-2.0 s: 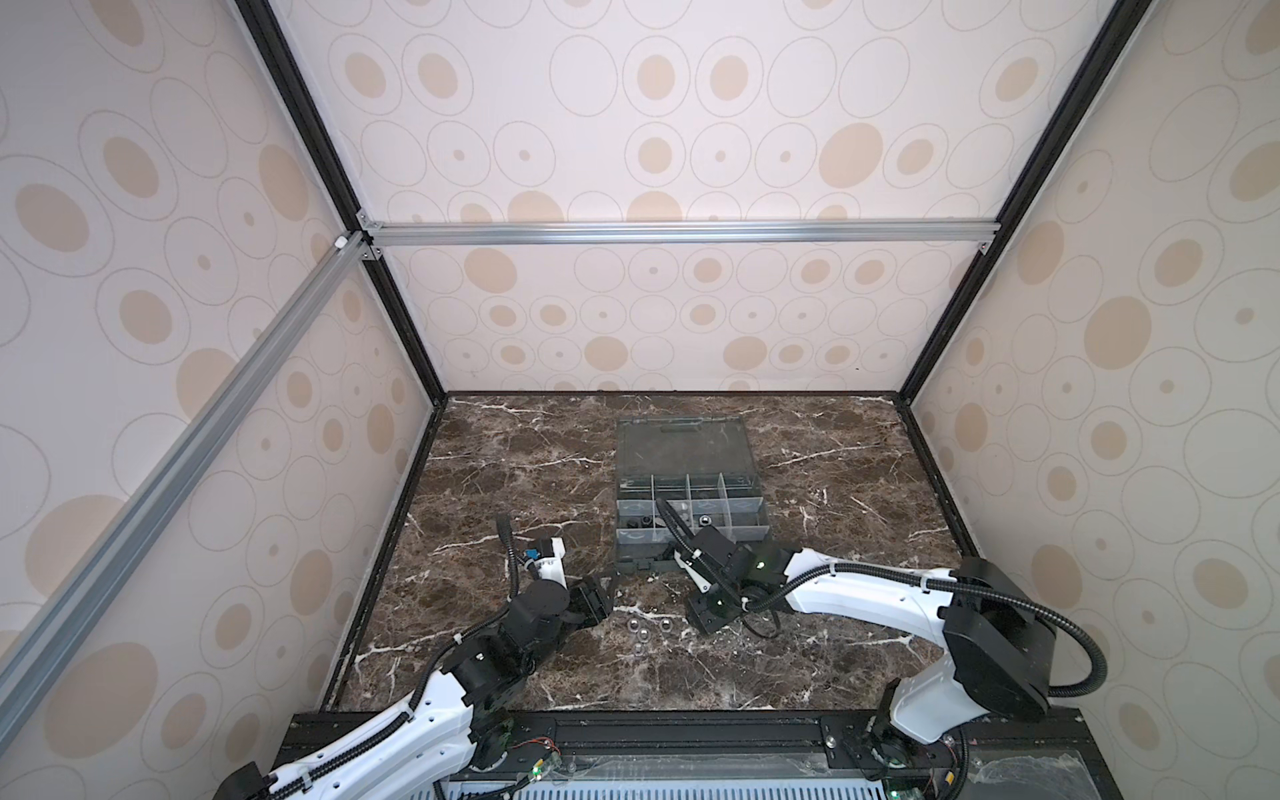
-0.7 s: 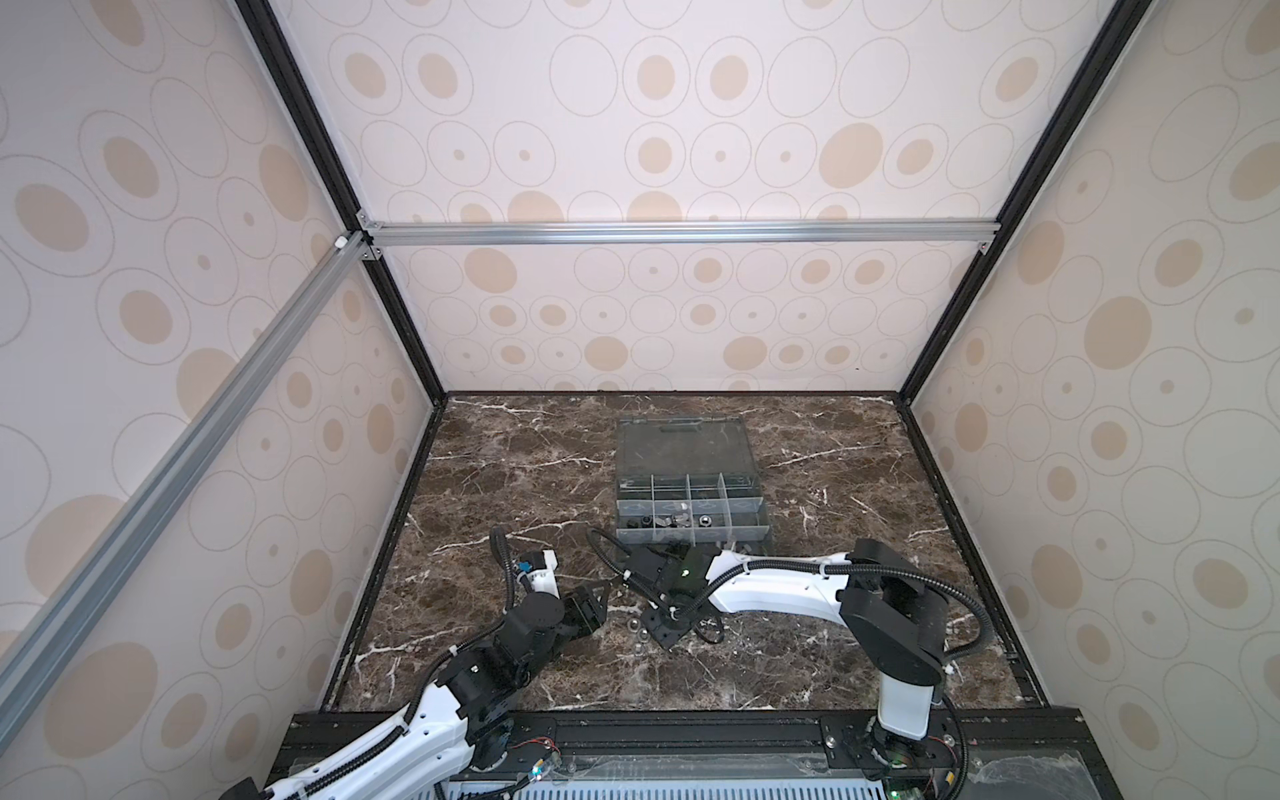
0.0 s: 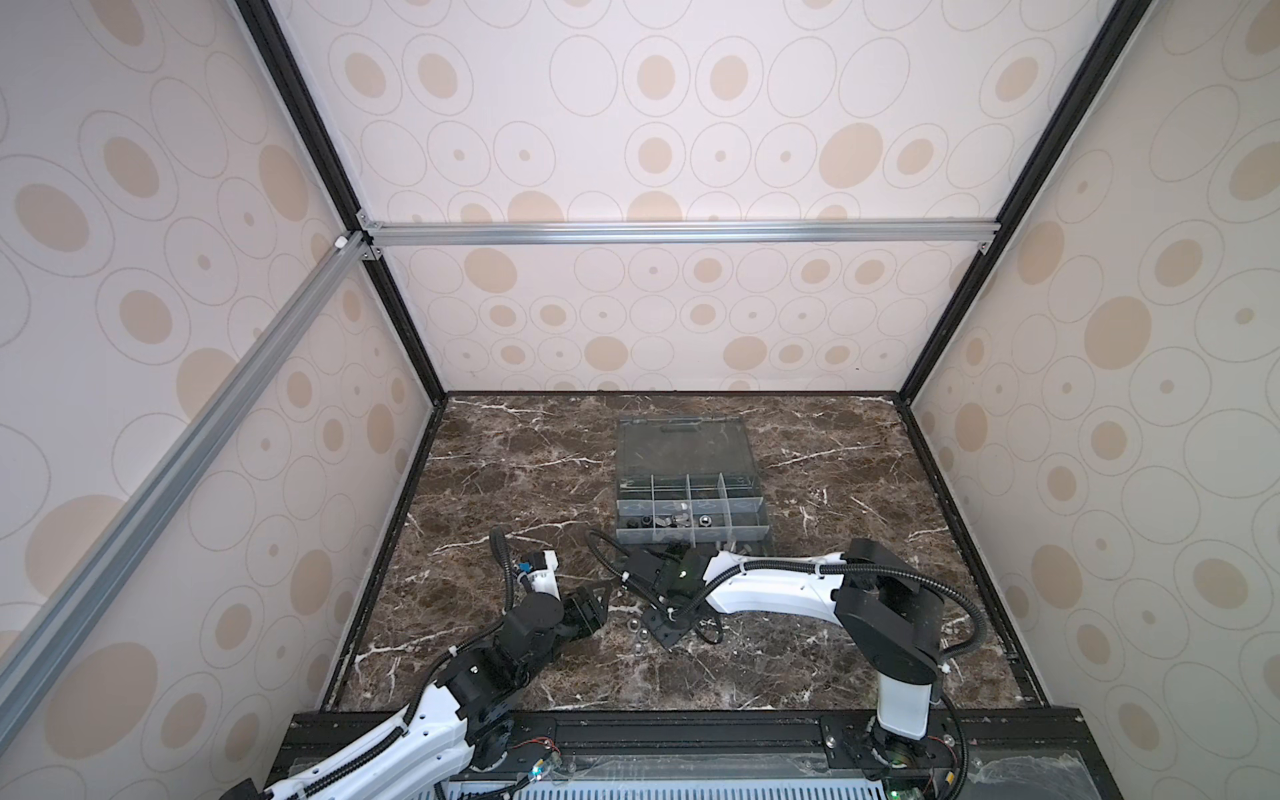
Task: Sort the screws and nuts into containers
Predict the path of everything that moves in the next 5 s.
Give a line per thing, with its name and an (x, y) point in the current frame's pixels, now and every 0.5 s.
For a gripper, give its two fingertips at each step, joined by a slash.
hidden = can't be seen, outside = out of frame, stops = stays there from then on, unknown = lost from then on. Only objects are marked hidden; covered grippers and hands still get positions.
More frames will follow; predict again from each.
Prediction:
left gripper: (598, 592)/(608, 610) (601, 592)/(611, 611) (602, 592)/(612, 612) (603, 592)/(613, 612) (607, 589)/(617, 609) (620, 585)/(629, 605) (639, 593)/(643, 615) (662, 601)/(660, 620) (675, 605)/(672, 621) (682, 613)/(678, 624) (689, 617)/(686, 626)
right gripper: (654, 630)/(650, 624) (696, 545)/(692, 537) (709, 521)/(704, 513) (711, 525)/(705, 515) (721, 541)/(715, 526) (737, 570)/(729, 552) (743, 592)/(735, 573) (745, 605)/(739, 585) stops

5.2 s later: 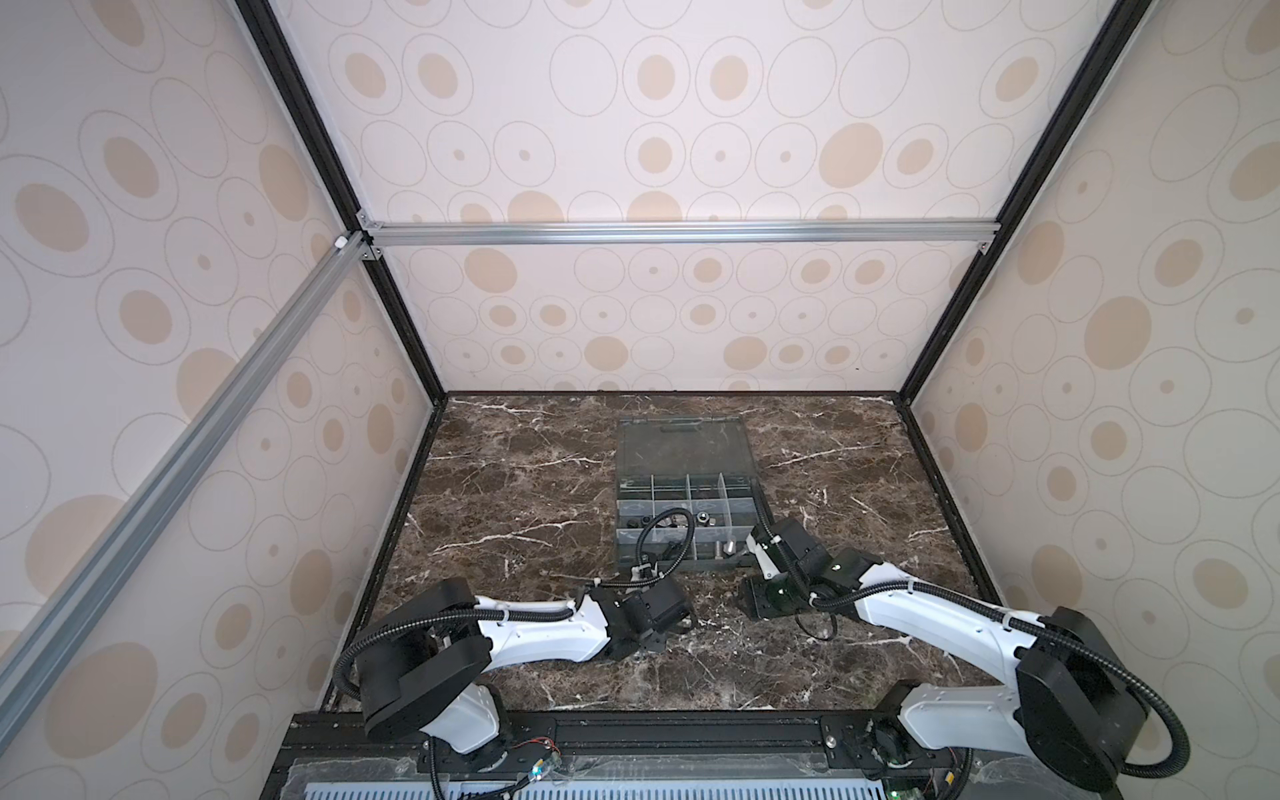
left gripper: (692, 618)/(690, 626) (702, 606)/(700, 614) (734, 530)/(732, 538) (733, 498)/(729, 507) (728, 502)/(722, 512) (702, 510)/(700, 526) (644, 532)/(646, 554) (614, 554)/(622, 576) (589, 574)/(600, 596) (580, 580)/(592, 602) (578, 580)/(590, 602)
right gripper: (746, 610)/(740, 590) (748, 610)/(742, 590) (756, 612)/(750, 592) (767, 617)/(761, 595) (772, 622)/(766, 600) (772, 622)/(766, 600) (756, 622)/(750, 602) (727, 630)/(719, 610) (698, 640)/(688, 620) (675, 646)/(663, 626) (655, 648)/(643, 628)

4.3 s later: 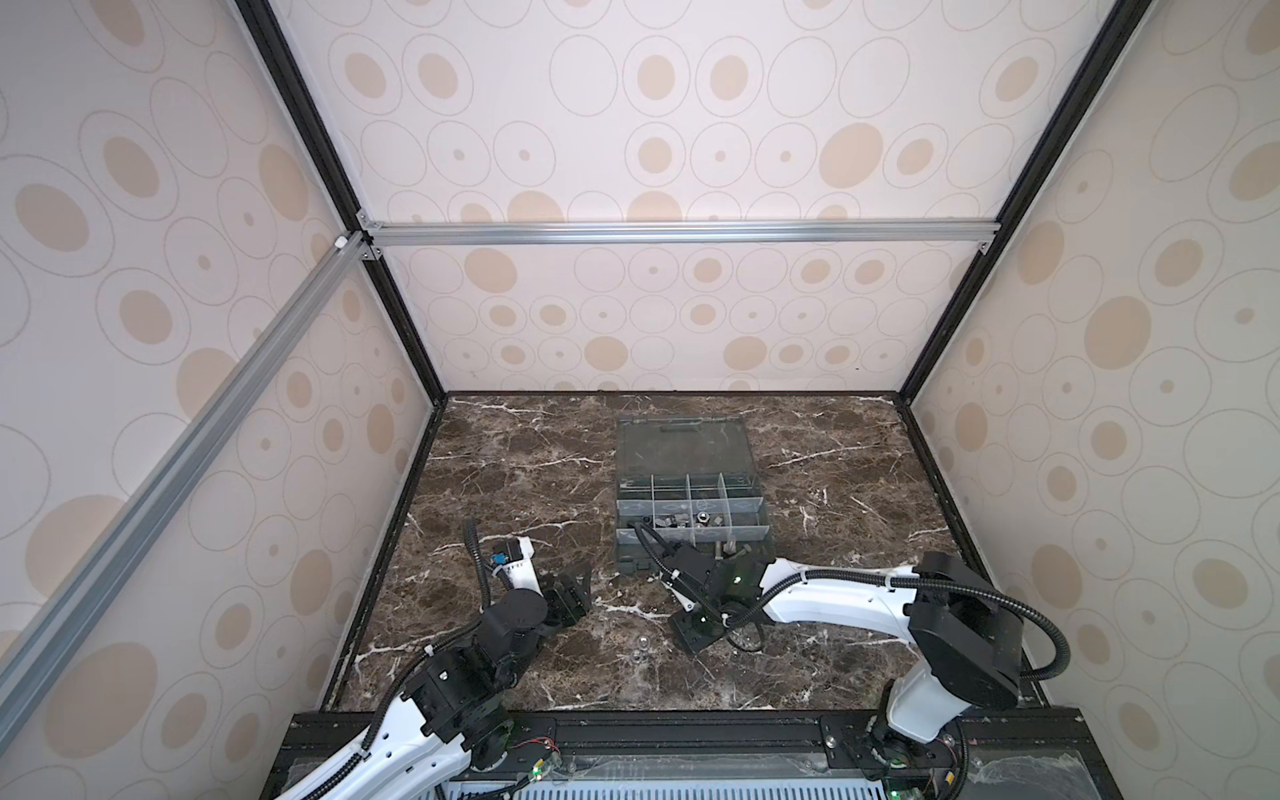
right gripper: (682, 646)/(670, 626) (662, 647)/(650, 627) (648, 647)/(636, 627) (644, 645)/(633, 625) (644, 642)/(634, 624) (641, 637)/(631, 622) (640, 634)/(634, 626) (646, 630)/(640, 622) (690, 522)/(686, 514) (702, 524)/(696, 515) (712, 535)/(705, 522)

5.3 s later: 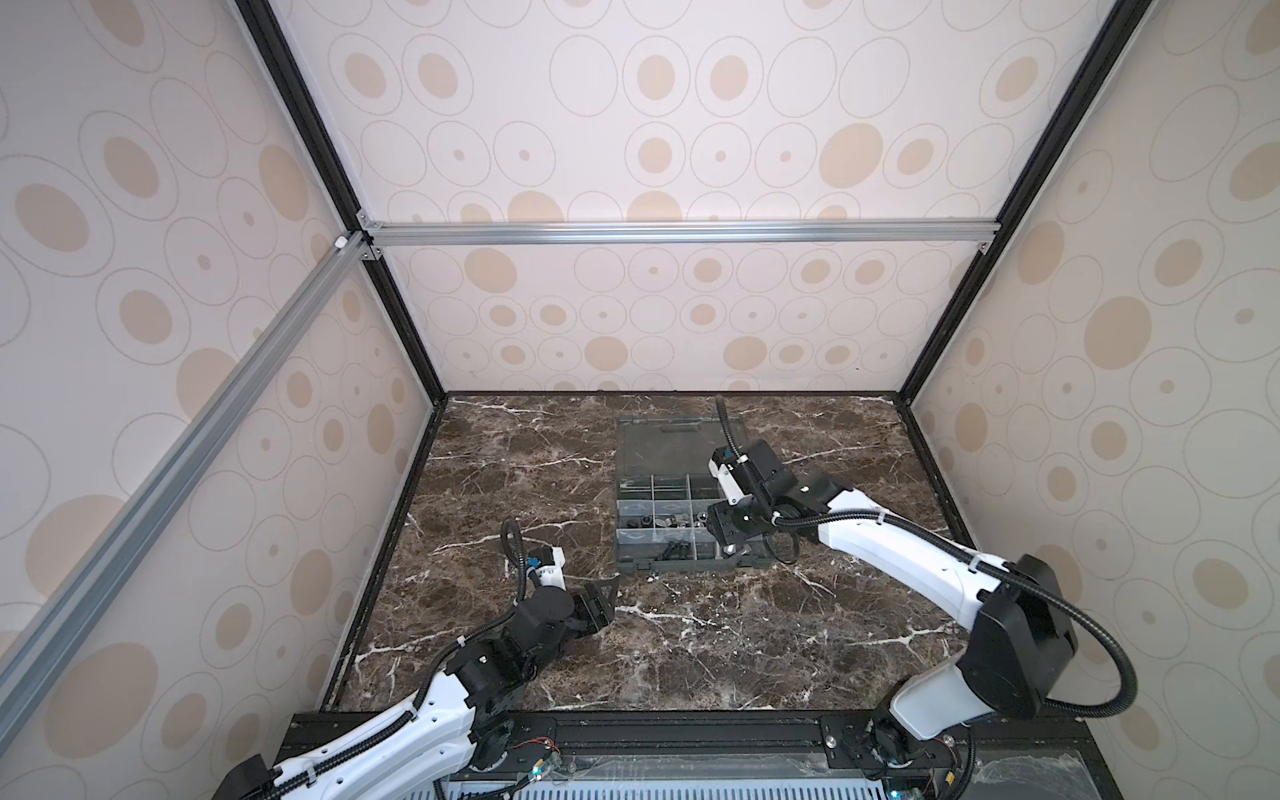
left gripper: (604, 586)/(614, 606) (614, 578)/(624, 600) (643, 584)/(646, 606) (668, 632)/(666, 654) (685, 666)/(681, 684) (692, 668)/(688, 684) (697, 674)/(693, 686) (698, 678)/(696, 686) (716, 632)/(714, 640) (727, 556)/(724, 564) (733, 507)/(727, 517)
right gripper: (718, 542)/(710, 526) (744, 578)/(736, 558) (757, 596)/(749, 574) (760, 605)/(752, 583) (762, 611)/(754, 589) (762, 612)/(754, 590) (764, 614)/(757, 592) (766, 614)/(758, 592) (769, 614)/(761, 592) (775, 616)/(768, 593) (779, 618)/(772, 594)

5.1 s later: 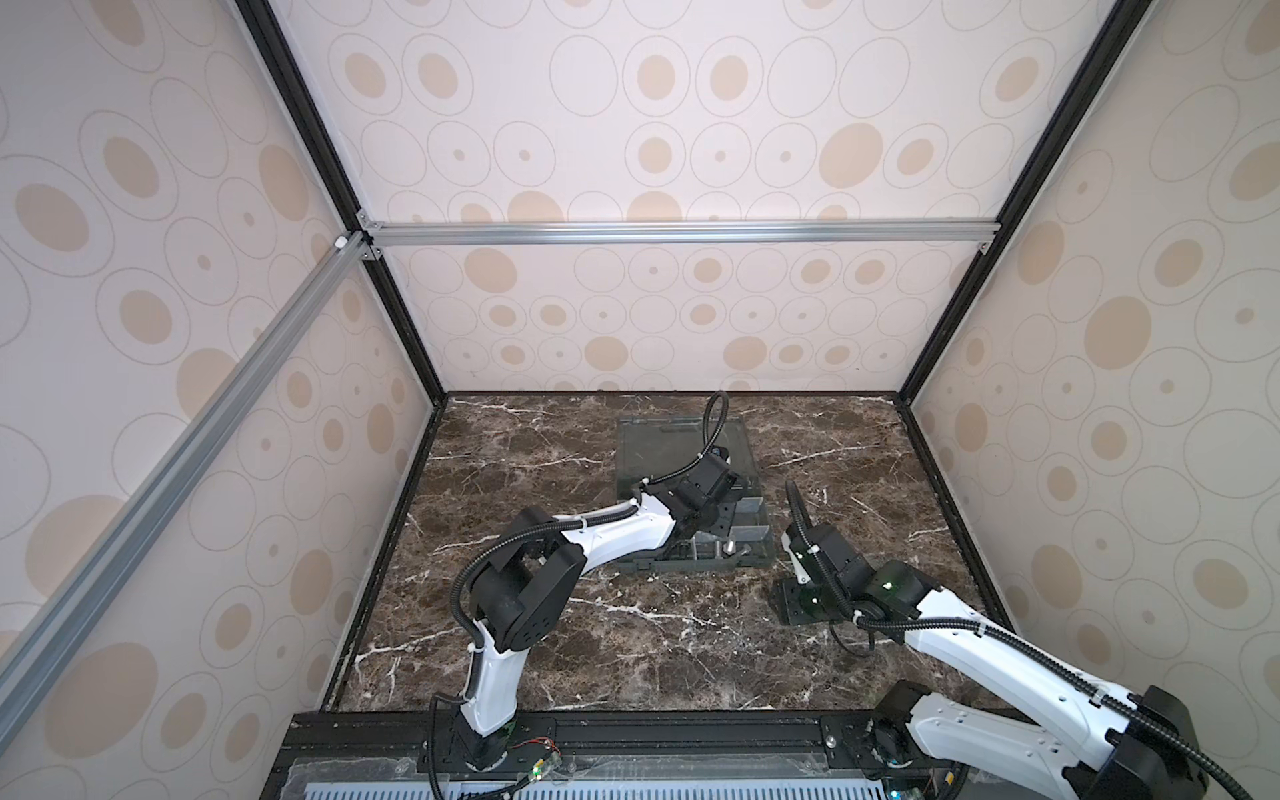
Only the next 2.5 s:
left gripper: (734, 506)/(726, 518) (700, 502)/(696, 522) (560, 526)/(594, 528) (449, 543)/(512, 530) (461, 522)/(525, 515) (469, 513)/(533, 507)
right gripper: (780, 618)/(772, 594) (794, 612)/(790, 582) (808, 568)/(849, 555) (820, 526)/(895, 529) (820, 509)/(889, 513) (820, 506)/(888, 510)

